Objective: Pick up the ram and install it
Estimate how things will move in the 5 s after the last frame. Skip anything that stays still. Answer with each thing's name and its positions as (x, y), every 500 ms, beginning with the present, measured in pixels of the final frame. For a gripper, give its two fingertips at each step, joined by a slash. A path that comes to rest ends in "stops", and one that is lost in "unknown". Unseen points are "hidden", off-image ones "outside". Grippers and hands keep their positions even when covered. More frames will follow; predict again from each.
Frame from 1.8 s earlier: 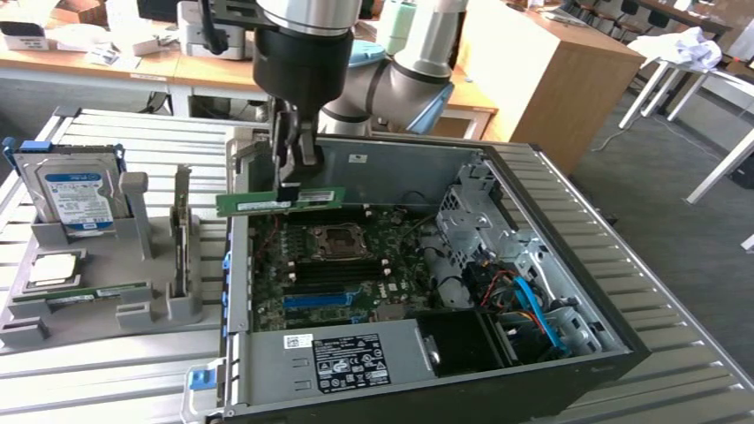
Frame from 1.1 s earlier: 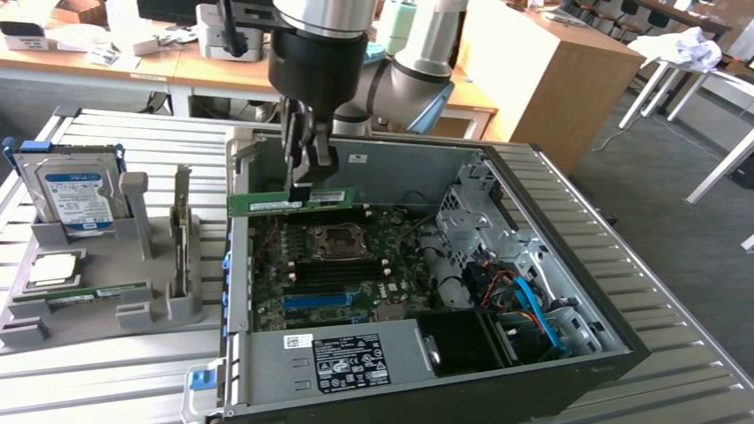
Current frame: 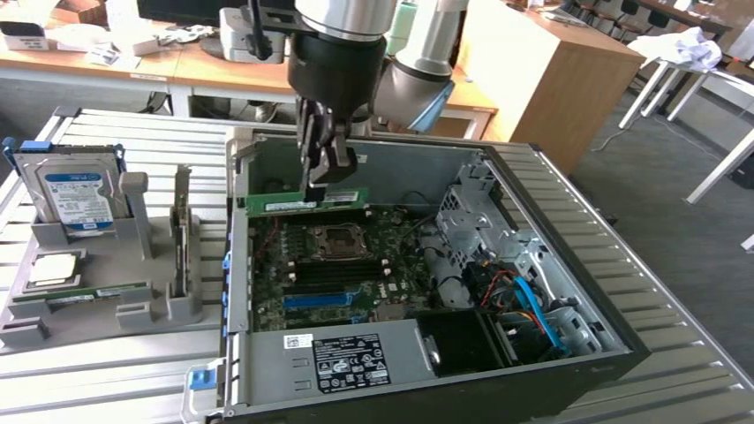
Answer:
green RAM stick: (307, 201) (314, 202) (321, 203) (329, 203) (335, 203) (340, 203) (347, 203) (353, 204) (360, 204) (366, 204) (372, 204)
gripper: (313, 198)/(313, 199) (319, 198)/(320, 199) (326, 198)/(327, 199) (333, 198)/(334, 199) (340, 198)/(340, 200) (347, 199)/(347, 200) (353, 199)/(354, 200) (359, 199)/(360, 200) (366, 199)/(366, 200) (372, 199)/(373, 200) (379, 199)/(379, 200)

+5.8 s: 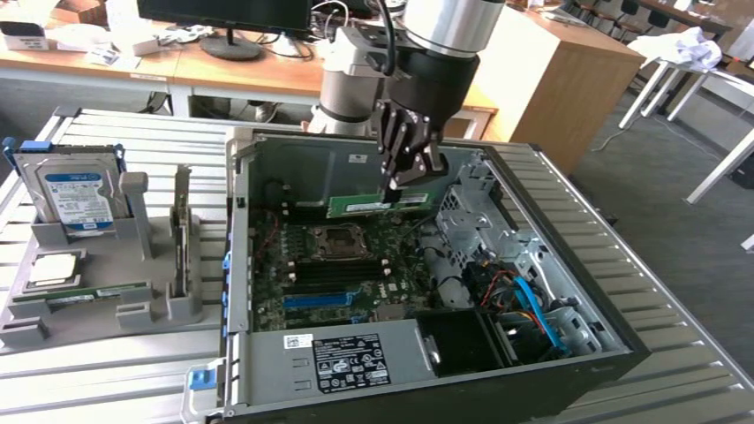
green RAM stick: (382, 204) (389, 201) (397, 199) (403, 197) (403, 196) (404, 195) (404, 194) (404, 194) (403, 195) (402, 198) (400, 201)
gripper: (389, 199)/(390, 200) (399, 199)/(399, 200) (408, 199)/(408, 200) (410, 192)/(410, 193) (410, 191)/(411, 192) (410, 191)/(411, 192) (410, 191)/(411, 192) (410, 191)/(411, 192) (410, 192)/(410, 193) (407, 194)/(408, 195) (405, 198)/(406, 199)

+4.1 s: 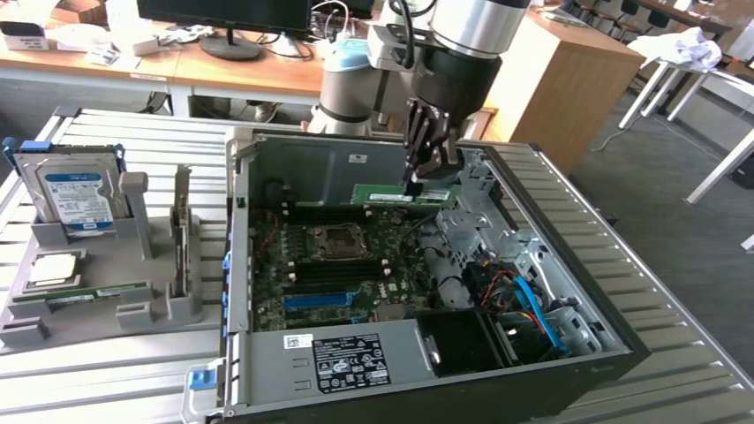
green RAM stick: (403, 196) (401, 198) (400, 201) (399, 205) (398, 209) stops
gripper: (410, 192)/(410, 193) (407, 195)/(407, 196) (405, 199)/(405, 200) (404, 203)/(404, 204) (403, 206)/(403, 207) (402, 207)/(403, 208) stops

